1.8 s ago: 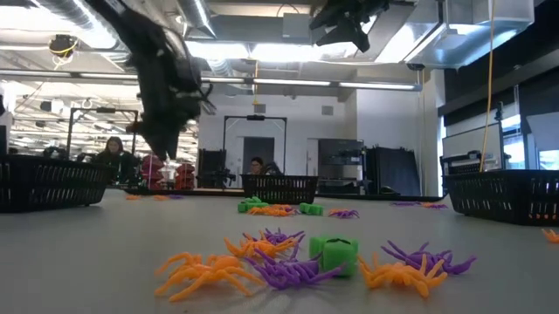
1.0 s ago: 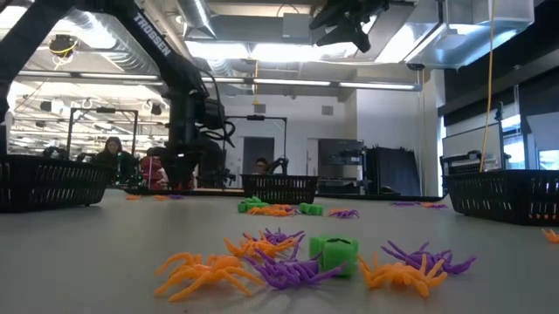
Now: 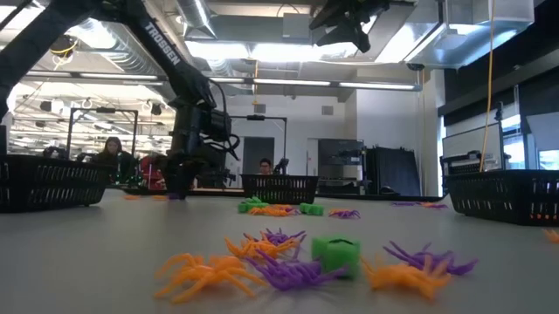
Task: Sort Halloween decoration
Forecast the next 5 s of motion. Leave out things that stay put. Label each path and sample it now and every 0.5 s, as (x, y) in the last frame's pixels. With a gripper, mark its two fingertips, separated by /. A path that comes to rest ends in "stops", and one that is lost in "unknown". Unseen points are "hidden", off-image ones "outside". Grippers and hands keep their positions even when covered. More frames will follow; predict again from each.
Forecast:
orange toy spider: (159, 198) (147, 199) stops
robot's left gripper: (172, 201)/(180, 201) (172, 199)/(172, 199) (167, 146)/(167, 146) (115, 86)/(115, 86) (52, 113)/(54, 108) (150, 137)/(155, 133) (151, 189)/(159, 187) (176, 174)/(184, 173) (165, 194)/(172, 194) (167, 199)/(171, 199) (176, 177)/(176, 177)

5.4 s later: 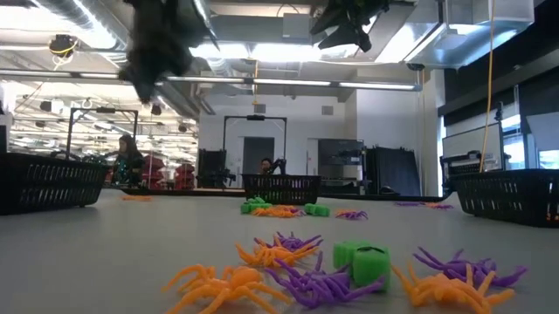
robot's left gripper: (144, 101)/(144, 101) (55, 86)/(55, 86) (53, 110)/(55, 103) (141, 134)/(146, 130) (128, 178)/(134, 177) (127, 198)/(133, 198) (128, 199)/(129, 199) (174, 138)/(174, 138) outside outside outside
robot's right gripper: (311, 33)/(318, 46) (310, 31)/(316, 43) (311, 31)/(317, 44) (310, 30)/(316, 43) (310, 31)/(317, 44) (310, 31)/(317, 45) (310, 31)/(317, 45) (310, 30)/(316, 44) outside/(289, 14) outside outside

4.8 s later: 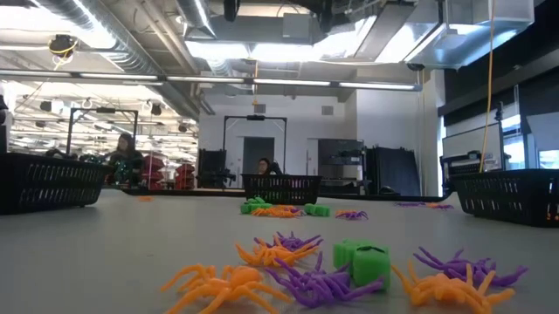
orange toy spider: hidden hidden hidden hidden hidden hidden (477, 66) (525, 132) hidden hidden hidden
robot's left gripper: outside outside outside outside outside outside outside (259, 10)/outside (186, 101)/(195, 97) (146, 170)/(152, 169) (146, 191)/(153, 192)
robot's right gripper: outside outside outside outside outside outside (498, 54)/(498, 54) outside (452, 81)/(451, 92) (404, 40)/(405, 49) (399, 47)/(400, 56)

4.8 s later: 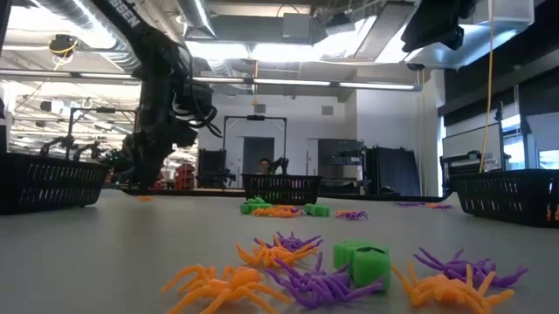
orange toy spider: (145, 199) (144, 199) (144, 199) (156, 186) (211, 96) (254, 20) (263, 3) (277, 8) (280, 10) stops
robot's left gripper: (146, 185)/(152, 186) (143, 196)/(150, 198) (143, 200)/(147, 201) (153, 187)/(154, 187) (199, 111)/(199, 111) (253, 8)/(253, 8) (258, 1)/(258, 1) (276, 10)/(276, 10) stops
robot's right gripper: (400, 42)/(402, 52) (395, 52)/(397, 61) (391, 49)/(393, 58) (390, 47)/(392, 56) (359, 21)/(361, 31) outside/(298, 12) outside/(279, 24) outside/(279, 28) outside/(279, 29) (279, 10)/(279, 15) (279, 9)/(279, 9)

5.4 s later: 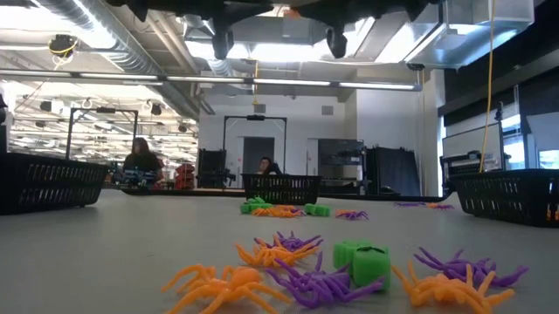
orange toy spider: (291, 13) (418, 40) (521, 62) hidden hidden hidden hidden hidden hidden hidden hidden
orange toy spider: (432, 205) (432, 205) (432, 205) (432, 205) (432, 205) (432, 205) (432, 205) hidden hidden (501, 88) hidden
robot's left gripper: (273, 7)/(273, 2) (271, 19)/(272, 1) (271, 20)/(272, 3) (271, 23)/(272, 5) (271, 22)/(272, 4) (271, 22)/(272, 5) (271, 22)/(272, 5) (271, 23)/(272, 5) (271, 27)/(272, 10) (269, 33)/(271, 17) (269, 33)/(271, 17)
robot's right gripper: (293, 7)/(293, 7) (410, 31)/(410, 31) (514, 69)/(513, 74) (449, 100)/(450, 109) (431, 168)/(439, 170) (424, 199)/(434, 199) (429, 210)/(437, 210) (443, 205)/(443, 205) (454, 120)/(454, 121) (537, 87)/(536, 89) (472, 116)/(469, 127)

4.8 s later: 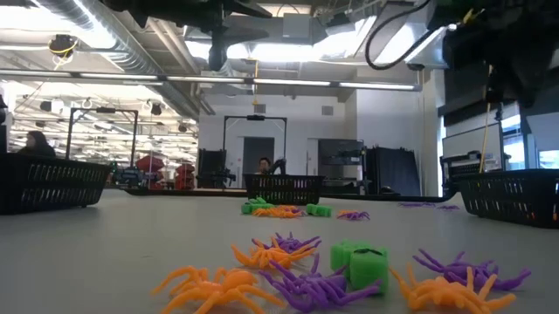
purple toy spider: (449, 208) (449, 208) (449, 208) hidden hidden hidden (370, 114) (338, 85) (320, 76) (314, 75) (307, 81)
robot's left gripper: (269, 33)/(271, 17) (269, 32)/(271, 16) (269, 32)/(271, 16) (269, 29)/(271, 12) (269, 29)/(270, 11) (269, 28)/(270, 10) (272, 30)/(274, 14) (293, 60)/(297, 44) (304, 70)/(309, 55) (305, 72)/(310, 58) (299, 88)/(306, 74)
robot's right gripper: (531, 92)/(524, 109) (447, 141)/(451, 146) (425, 160)/(432, 163) (440, 199)/(446, 198) (449, 212)/(451, 212) (444, 192)/(444, 192) (388, 132)/(388, 132) (331, 83)/(332, 83) (320, 83)/(320, 83) (315, 82)/(315, 82) (308, 87)/(308, 87)

